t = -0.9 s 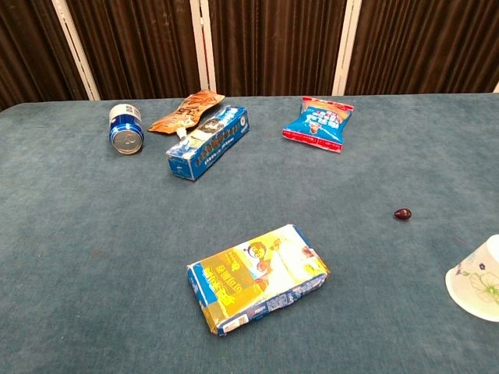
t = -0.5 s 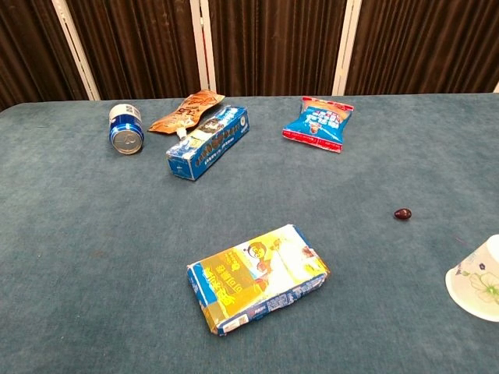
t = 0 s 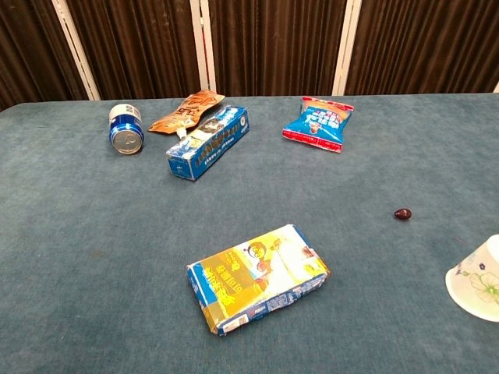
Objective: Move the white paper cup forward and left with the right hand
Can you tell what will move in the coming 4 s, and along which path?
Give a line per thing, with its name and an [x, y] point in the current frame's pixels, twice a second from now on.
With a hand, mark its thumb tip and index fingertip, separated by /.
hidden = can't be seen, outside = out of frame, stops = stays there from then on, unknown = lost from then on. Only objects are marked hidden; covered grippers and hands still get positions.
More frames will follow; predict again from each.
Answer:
white paper cup with flower print: [489, 279] [489, 279] [489, 279] [490, 281] [479, 262] [449, 191] [421, 199] [413, 197] [409, 194]
right robot hand: outside outside [497, 284]/[489, 196] [497, 285]/[492, 229] [497, 266]/[483, 226] [478, 194]/[456, 157] [444, 202]/[429, 168] [433, 200]/[421, 168] [458, 183]/[435, 130]

